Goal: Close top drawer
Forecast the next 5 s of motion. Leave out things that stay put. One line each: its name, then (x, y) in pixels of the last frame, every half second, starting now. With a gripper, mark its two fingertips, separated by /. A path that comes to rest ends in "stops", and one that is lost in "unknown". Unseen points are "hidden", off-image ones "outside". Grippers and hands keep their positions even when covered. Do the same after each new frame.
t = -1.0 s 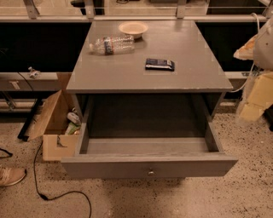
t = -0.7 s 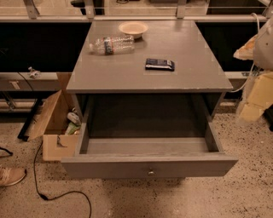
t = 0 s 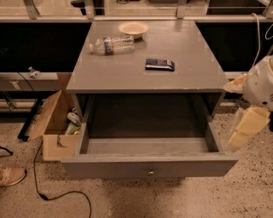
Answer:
gray top drawer: (148, 135) (148, 135) (148, 135) (148, 135) (148, 135) (148, 135) (148, 133) (147, 129) (147, 123) stops
robot gripper: (224, 88)/(229, 149) (216, 115)/(217, 144) (213, 132)/(214, 146) (214, 145)/(215, 152) (209, 160)/(211, 164) (201, 171)/(203, 174) (194, 169)/(196, 172) (187, 165)/(188, 168) (181, 157)/(182, 160) (180, 155)/(181, 158) (179, 150)/(180, 153)

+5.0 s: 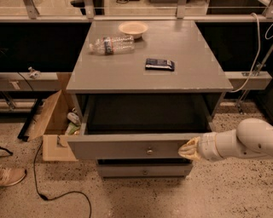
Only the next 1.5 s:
gray top drawer: (147, 121) (146, 116) (146, 111) (146, 106)
robot gripper: (179, 150)/(180, 153) (178, 142)/(178, 145) (175, 134)/(176, 137) (173, 126)/(174, 130)

